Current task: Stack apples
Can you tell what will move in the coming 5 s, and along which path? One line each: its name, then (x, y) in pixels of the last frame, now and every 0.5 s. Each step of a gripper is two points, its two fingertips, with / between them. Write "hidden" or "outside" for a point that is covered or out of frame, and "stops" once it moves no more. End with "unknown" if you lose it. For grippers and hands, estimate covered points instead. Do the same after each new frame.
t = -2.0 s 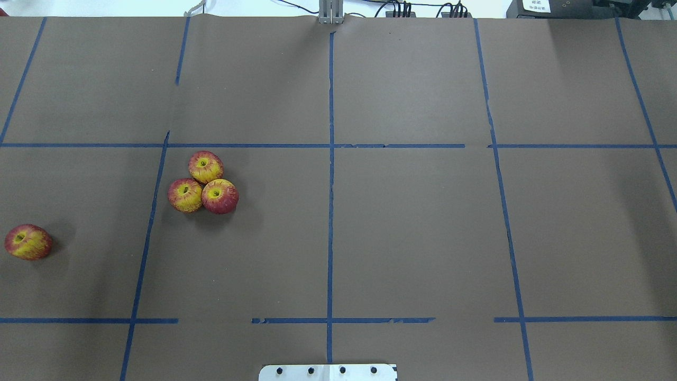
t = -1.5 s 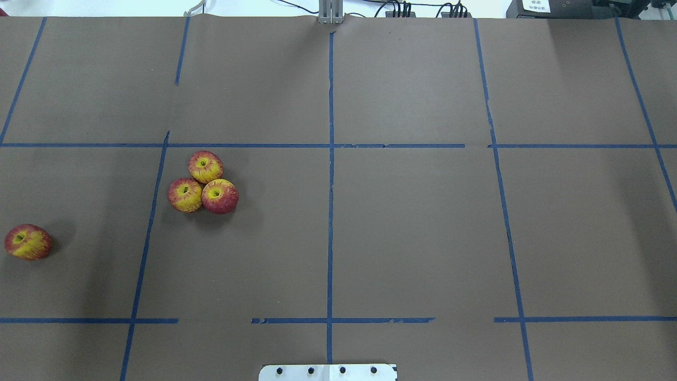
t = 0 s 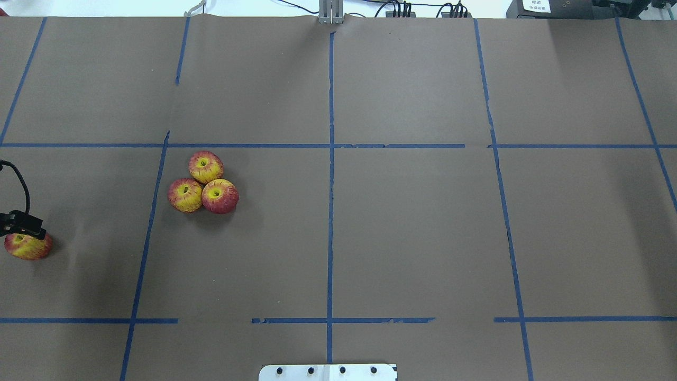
red-yellow apple: (29, 242) (33, 242) (37, 242) (58, 230) (118, 193) (174, 166) (188, 173) stops
robot's left gripper: (1, 236)/(42, 234) (5, 240)/(45, 239) (12, 246)/(50, 246) (43, 242)/(71, 241) (110, 191)/(138, 188) (166, 170)/(195, 169) (178, 177)/(208, 176) (180, 178)/(209, 178) (179, 179)/(208, 179) (177, 180)/(211, 180) (171, 178)/(209, 178)

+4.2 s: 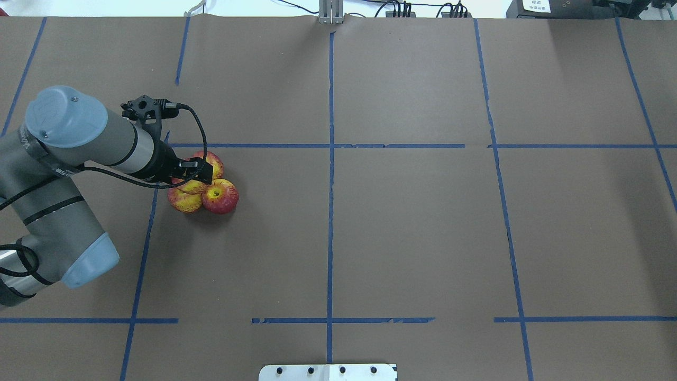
robot's left gripper: (178, 179)/(208, 179) (176, 180)/(212, 180) (161, 178)/(201, 178) (65, 169)/(111, 171) outside outside outside outside stops

